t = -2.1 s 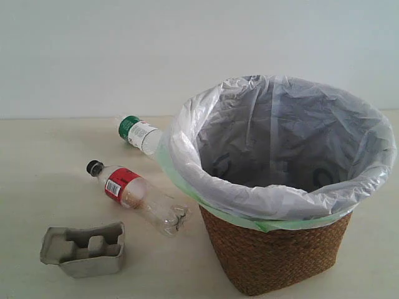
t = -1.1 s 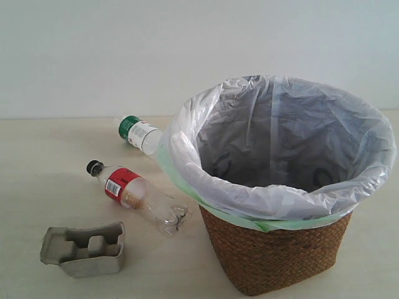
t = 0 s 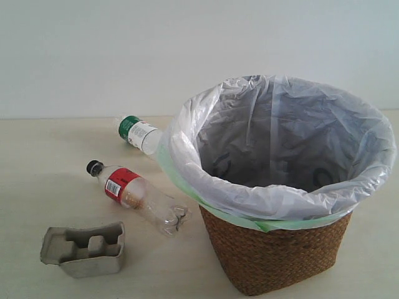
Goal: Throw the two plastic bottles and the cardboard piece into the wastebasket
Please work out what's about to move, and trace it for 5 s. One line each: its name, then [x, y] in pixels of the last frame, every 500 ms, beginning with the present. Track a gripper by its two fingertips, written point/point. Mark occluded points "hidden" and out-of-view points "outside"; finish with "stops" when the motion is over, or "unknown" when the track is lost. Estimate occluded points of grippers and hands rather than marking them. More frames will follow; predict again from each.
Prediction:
robot's left gripper: outside outside outside [9, 220]/[9, 223] [27, 243]/[25, 245] [58, 233]/[57, 235] [82, 213]/[75, 242] [97, 222]/[88, 264] [98, 233]/[90, 274] [102, 249]/[98, 282] [103, 255]/[101, 278]

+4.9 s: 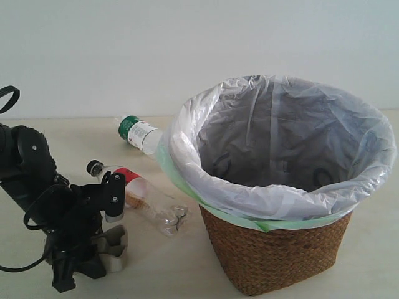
grey cardboard tray piece: [87, 250] [77, 244] [30, 227] hidden hidden hidden hidden [246, 141] hidden hidden hidden
robot's left gripper: [103, 255]/[100, 277] [94, 260]/[108, 273] outside/[12, 230] outside [90, 120]/[108, 108] [59, 125]/[81, 118] outside/[13, 158] [140, 54]/[197, 31] [18, 139]/[57, 182] [57, 178]/[66, 227] [84, 178]/[61, 228]

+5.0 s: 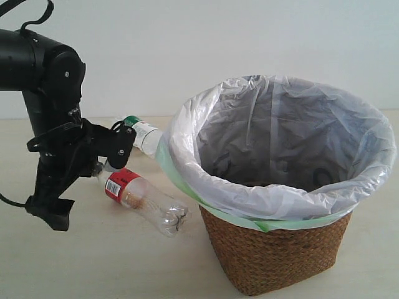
clear bottle with red label: [140, 197] [140, 197] [140, 197] [140, 197] [140, 197] [140, 197] [131, 207] [115, 226] [118, 221] stops
robot's left gripper: [84, 178]/[61, 228] [121, 154]/[97, 204] [121, 158]/[110, 208] [123, 159]/[114, 208] [122, 168]/[109, 216] [129, 159]/[117, 206] [121, 183]/[106, 230] [103, 200]/[95, 247] [104, 199]/[97, 246] [105, 199]/[100, 245] [106, 197]/[102, 244]

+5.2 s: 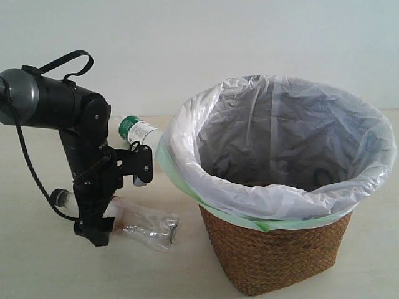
clear bottle with red label: [119, 219] [111, 213] [111, 213] [77, 164] [43, 115] [9, 65] [1, 76] hidden [64, 69] [145, 115] [235, 165]
robot's left gripper: [106, 197]/[102, 243] [99, 207]/[95, 234] [99, 207]/[95, 235] [87, 206]/[87, 233] [68, 146]/[83, 166] outside/[26, 79] outside/[5, 63] outside outside outside [81, 35]/[115, 17]

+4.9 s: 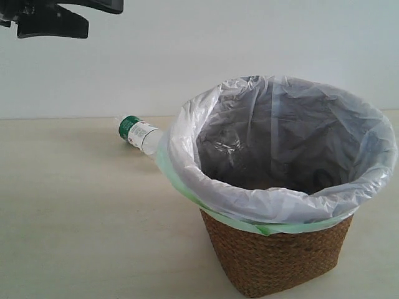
clear bottle with green label: [145, 137] [145, 137] [145, 137] [145, 137] [145, 137] [144, 138] [143, 138] [149, 127] stops
robot's left gripper: [89, 29]/[123, 6] [60, 85]/[101, 75] [98, 110]/[130, 95] [127, 113]/[152, 95] [136, 139]/[159, 120] [139, 155]/[161, 135] [125, 165]/[151, 146] [146, 152]/[165, 132] [121, 120]/[145, 121] [95, 101]/[119, 118] [112, 118]/[130, 139]

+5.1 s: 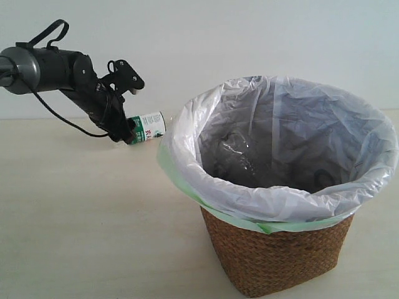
clear bottle with green label: [148, 127] [148, 127] [149, 127] [152, 126] [149, 128] [121, 126] hidden hidden hidden hidden hidden
robot's left gripper: [114, 117]/[131, 138] [115, 117]/[131, 139] [116, 121]/[131, 144] [119, 129]/[133, 151] [118, 129]/[134, 149] [84, 146]/[102, 164] [24, 115]/[61, 126] outside outside outside outside/[20, 176]

